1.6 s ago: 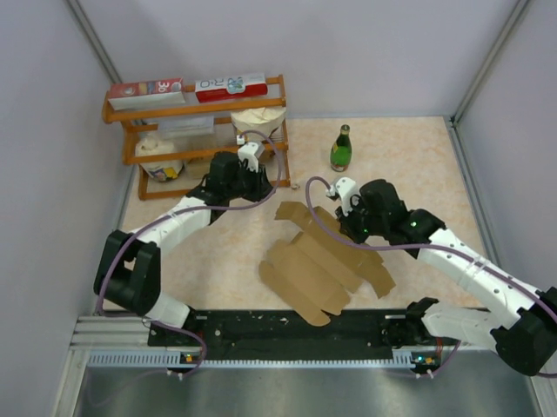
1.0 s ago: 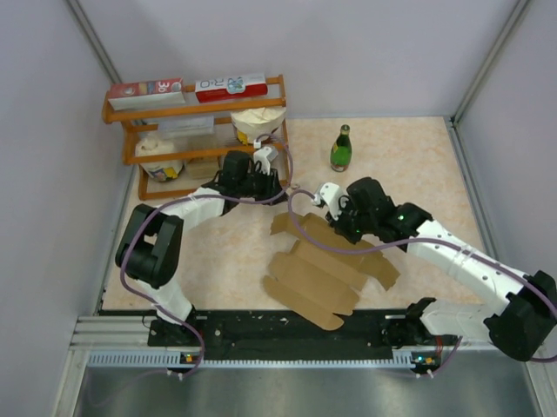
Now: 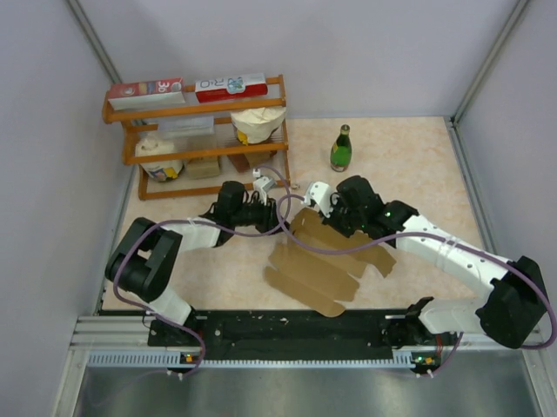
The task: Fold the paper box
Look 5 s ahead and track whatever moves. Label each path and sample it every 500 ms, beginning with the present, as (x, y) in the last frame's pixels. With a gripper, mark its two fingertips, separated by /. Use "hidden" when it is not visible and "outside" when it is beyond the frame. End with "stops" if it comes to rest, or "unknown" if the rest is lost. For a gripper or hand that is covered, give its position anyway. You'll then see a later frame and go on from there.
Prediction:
brown cardboard box blank: (324, 262) (323, 269) (322, 277) (319, 280) (317, 285) (318, 287) (321, 281) (324, 274) stops
robot's left gripper: (288, 224)/(291, 226) (287, 225)/(291, 228) (286, 235)/(290, 239) (284, 234)/(289, 241) (283, 241)/(288, 250) (285, 248)/(291, 258) (285, 253)/(291, 263) (286, 244)/(293, 255) (285, 243)/(292, 253) (289, 245)/(296, 256) (288, 243)/(297, 253)
robot's right gripper: (332, 223)/(332, 223) (332, 229)/(332, 229) (332, 234)/(332, 234) (327, 233)/(327, 233) (324, 238)/(324, 238) (322, 244)/(322, 244) (325, 240)/(325, 240) (323, 234)/(323, 234) (321, 236)/(321, 236) (319, 242)/(320, 240) (317, 248)/(319, 241)

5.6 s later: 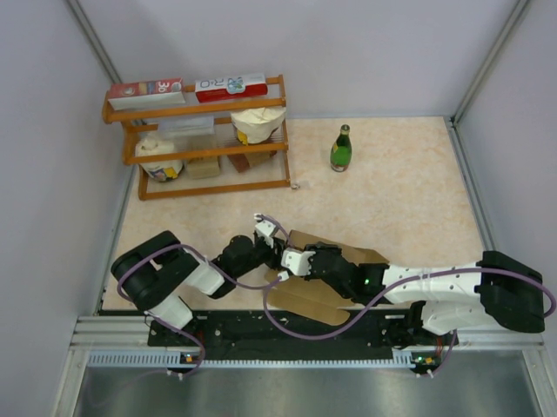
robot's left gripper: (285, 241)/(296, 250) (285, 235)/(298, 243) (287, 235)/(298, 241) (290, 237)/(294, 239) (289, 237)/(294, 240) (280, 243)/(293, 250) (273, 251)/(285, 258) (267, 254)/(280, 260) (263, 254)/(277, 260) (270, 262)/(280, 268) (278, 256)/(286, 263)
robot's right gripper: (315, 253)/(318, 243) (313, 255)/(317, 243) (313, 256)/(317, 243) (313, 258)/(317, 244) (312, 260)/(316, 245) (310, 261)/(315, 245) (307, 264)/(313, 245) (306, 266)/(312, 247) (307, 264)/(315, 244) (320, 246)/(339, 229) (366, 246)/(389, 247)

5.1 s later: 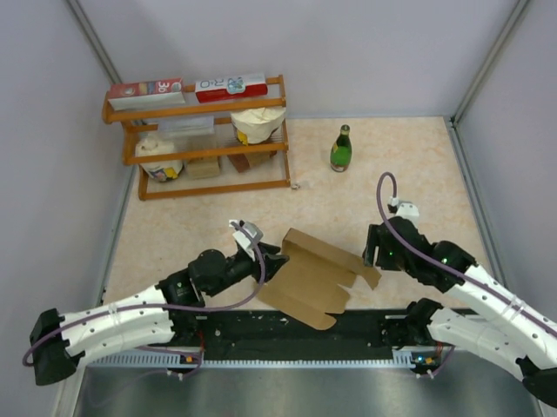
brown cardboard box blank: (312, 277) (311, 278) (309, 277) (308, 276) (303, 272) (299, 271) stops
robot's left gripper: (281, 248)/(289, 256) (312, 207)/(319, 213) (336, 217)/(340, 221) (332, 228)/(334, 232) (314, 229)/(316, 231) (294, 224)/(298, 226) (281, 207)/(285, 210) (278, 225)/(278, 225) (279, 228)/(279, 228) (279, 231)/(279, 231) (279, 235)/(279, 235)
robot's right gripper: (365, 254)/(388, 256) (366, 267)/(380, 269) (366, 272)/(373, 272) (364, 266)/(365, 266) (356, 248)/(356, 247) (341, 234)/(347, 231) (342, 223)/(347, 221) (341, 228)/(342, 228) (338, 231)/(338, 231) (333, 231)/(333, 231) (329, 234)/(329, 234)

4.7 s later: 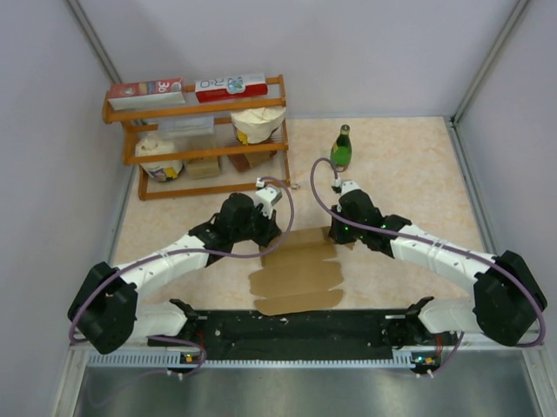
robot's right gripper: (330, 233)/(330, 233) (327, 234)/(327, 234) (323, 234)/(323, 234) (321, 240)/(321, 240) (322, 246)/(322, 246) (319, 247)/(319, 247) (318, 245)/(318, 245) (338, 248)/(339, 248) (341, 246)/(341, 246) (333, 246)/(334, 246) (325, 246)/(325, 246)

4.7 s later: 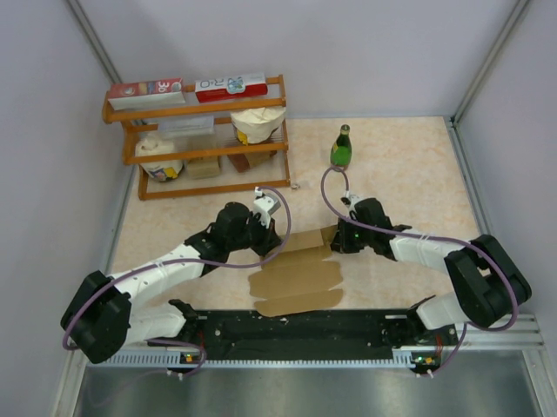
robot's right gripper: (330, 247)/(330, 247) (321, 247)/(322, 247) (319, 251)/(320, 251) (323, 250)/(323, 250) (333, 240)/(333, 240) (327, 244)/(329, 243) (345, 215)/(358, 211) (341, 229)/(353, 221) (342, 226)/(348, 222) (342, 228)/(343, 227) (345, 234)/(345, 234)

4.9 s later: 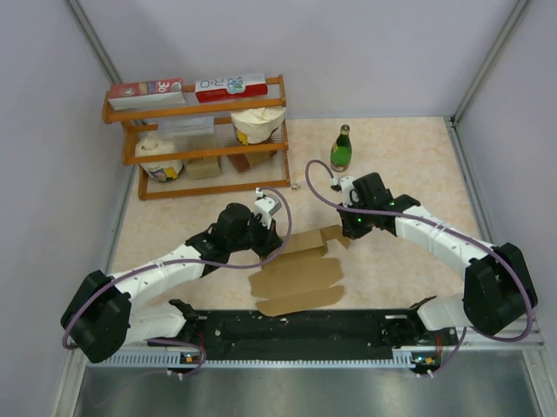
robot's right gripper: (344, 234)/(345, 233) (345, 240)/(345, 239) (338, 248)/(338, 248) (331, 257)/(332, 256) (323, 259)/(328, 256) (313, 257)/(317, 253) (312, 254)/(317, 249) (336, 232)/(341, 231) (336, 248)/(341, 246) (326, 243)/(331, 240) (323, 246)/(328, 242)

